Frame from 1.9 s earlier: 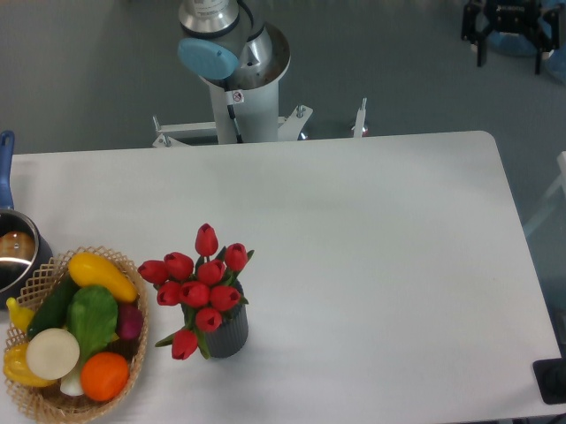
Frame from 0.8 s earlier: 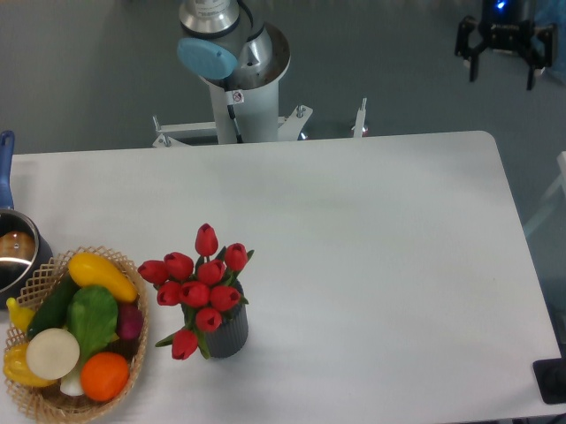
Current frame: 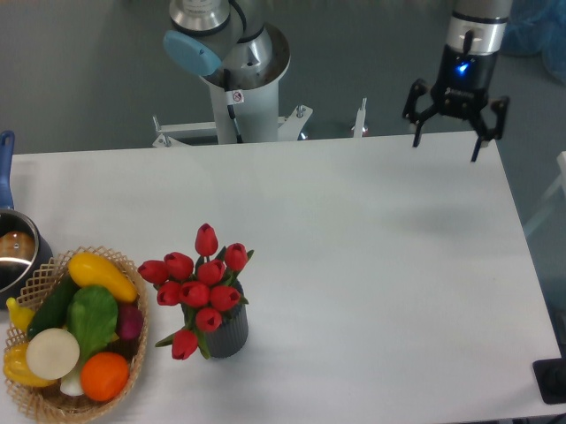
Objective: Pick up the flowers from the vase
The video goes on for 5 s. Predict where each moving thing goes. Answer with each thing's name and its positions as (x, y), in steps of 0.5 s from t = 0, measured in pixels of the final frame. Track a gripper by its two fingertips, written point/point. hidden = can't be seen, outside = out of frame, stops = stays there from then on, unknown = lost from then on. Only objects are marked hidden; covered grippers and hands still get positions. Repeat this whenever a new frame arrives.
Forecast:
gripper: (474, 156)/(421, 143) (431, 191)/(378, 171) (376, 227)/(329, 199) (322, 248)/(281, 214) (291, 259)/(251, 222) (274, 279)/(236, 240) (262, 292)/(226, 252) (248, 294)/(213, 251) (236, 299)/(203, 256) (221, 304)/(190, 259) (218, 304)/(187, 259)

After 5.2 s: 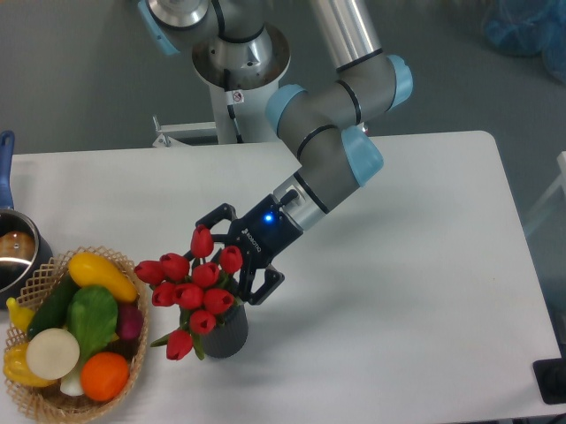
red tulip bouquet: (195, 297) (194, 296) (193, 296) (188, 294) (180, 291) (179, 290) (182, 286) (185, 273) (187, 257) (189, 240) (188, 226)
gripper: (219, 306)/(188, 260) (223, 312)/(192, 267) (218, 312)/(187, 265) (208, 312)/(183, 272) (199, 306)/(186, 284) (199, 304)/(188, 287) (201, 302)/(189, 284) (203, 297)/(191, 279) (210, 281)/(197, 263) (202, 267)/(189, 248) (203, 249)/(188, 229)

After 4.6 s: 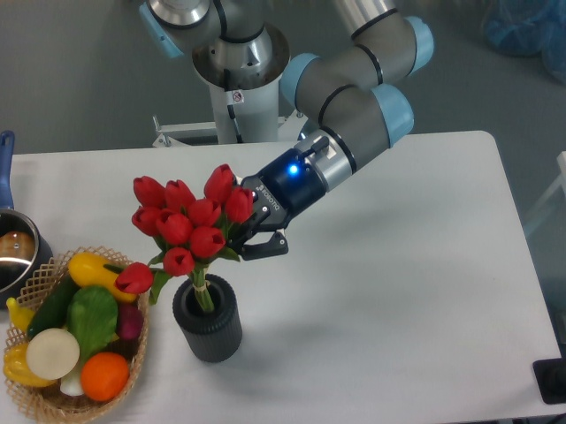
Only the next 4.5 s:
red tulip bouquet: (189, 238) (188, 224) (186, 210) (205, 197) (319, 176) (442, 153) (514, 135) (525, 142) (523, 144) (521, 145)
gripper: (202, 264)/(188, 246) (203, 248)/(189, 229) (203, 239)/(187, 219) (197, 225)/(181, 205) (310, 211)/(289, 193) (458, 173)/(433, 161) (518, 152)/(492, 144) (535, 155)/(509, 149) (525, 162)/(501, 155) (524, 161)/(499, 154)

